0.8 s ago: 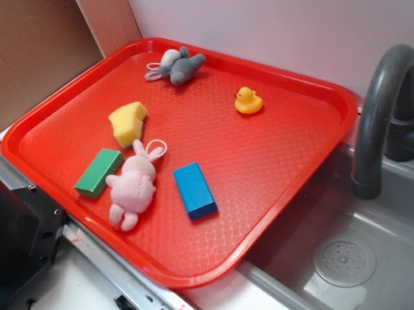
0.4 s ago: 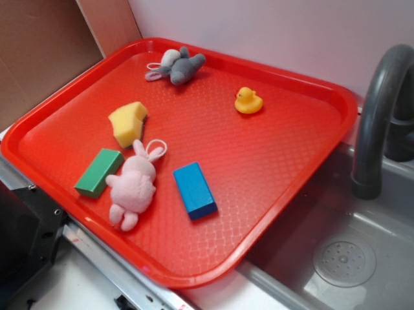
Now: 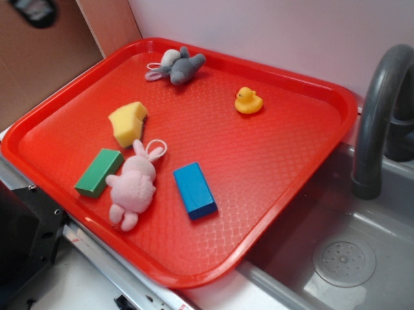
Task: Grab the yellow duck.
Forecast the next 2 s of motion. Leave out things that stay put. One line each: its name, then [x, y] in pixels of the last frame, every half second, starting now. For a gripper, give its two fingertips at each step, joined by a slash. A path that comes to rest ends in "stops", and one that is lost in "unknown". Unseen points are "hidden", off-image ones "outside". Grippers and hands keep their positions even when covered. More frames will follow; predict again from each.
robot's right gripper: outside/[62, 12] [177, 12]/[192, 49] [233, 71]/[246, 106] [246, 87]/[259, 117] [232, 94]/[243, 110]

